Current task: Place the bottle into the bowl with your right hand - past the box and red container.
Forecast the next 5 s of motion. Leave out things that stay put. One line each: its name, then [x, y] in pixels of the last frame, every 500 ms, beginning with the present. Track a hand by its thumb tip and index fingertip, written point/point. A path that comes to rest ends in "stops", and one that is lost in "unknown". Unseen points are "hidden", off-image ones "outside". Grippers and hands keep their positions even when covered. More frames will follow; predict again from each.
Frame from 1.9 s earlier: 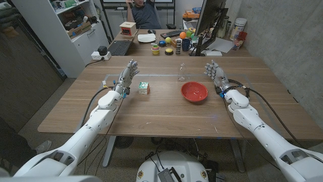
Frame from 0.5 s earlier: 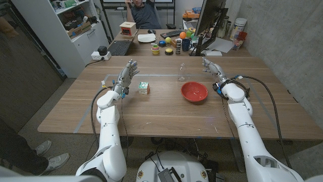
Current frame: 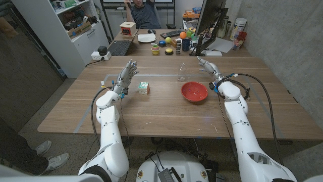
right robot hand: [198, 57]/[199, 60] [190, 59]/[195, 60] [184, 63]/[192, 60] [179, 67]/[189, 60] [176, 71]/[187, 60] [174, 73]/[184, 60] [175, 74]/[182, 62] [177, 75]/[182, 63] [178, 75]/[181, 65] [178, 73]/[181, 63] [177, 72]/[181, 62]

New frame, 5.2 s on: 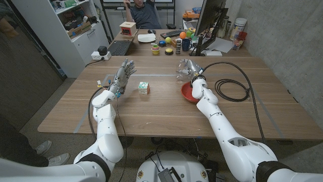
clear plastic bottle: [181, 71] [183, 68] [185, 66] [188, 65] [192, 65] [196, 68] [199, 70] [200, 72] [199, 75] [197, 78] [196, 81]
left robot hand: [127, 59]/[133, 61] [127, 58]/[133, 60] [128, 58]/[134, 60] [129, 57]/[135, 59] [130, 57]/[136, 59] [131, 56]/[137, 59] stops
right robot hand: [177, 71]/[181, 62] [178, 69]/[182, 59] [180, 67]/[184, 57] [184, 66]/[187, 57] [188, 67]/[191, 57] [191, 69]/[196, 59] [195, 71]/[199, 61] [196, 74]/[200, 64] [194, 77]/[199, 67] [193, 79]/[198, 69] [191, 82]/[196, 71]

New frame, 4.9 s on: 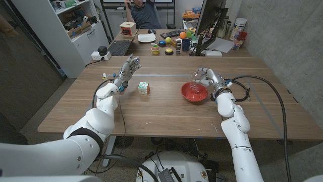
clear plastic bottle: [196, 80] [194, 83] [193, 86] [192, 87] [192, 88] [190, 88] [194, 90] stops
right robot hand: [192, 81]/[197, 71] [190, 84]/[195, 73] [189, 86]/[193, 75] [188, 87]/[192, 76] [187, 87]/[191, 77] [186, 86]/[191, 78] [185, 86]/[191, 77] [184, 86]/[191, 77] [183, 84]/[191, 75] [182, 80]/[190, 71] [181, 76]/[189, 67]

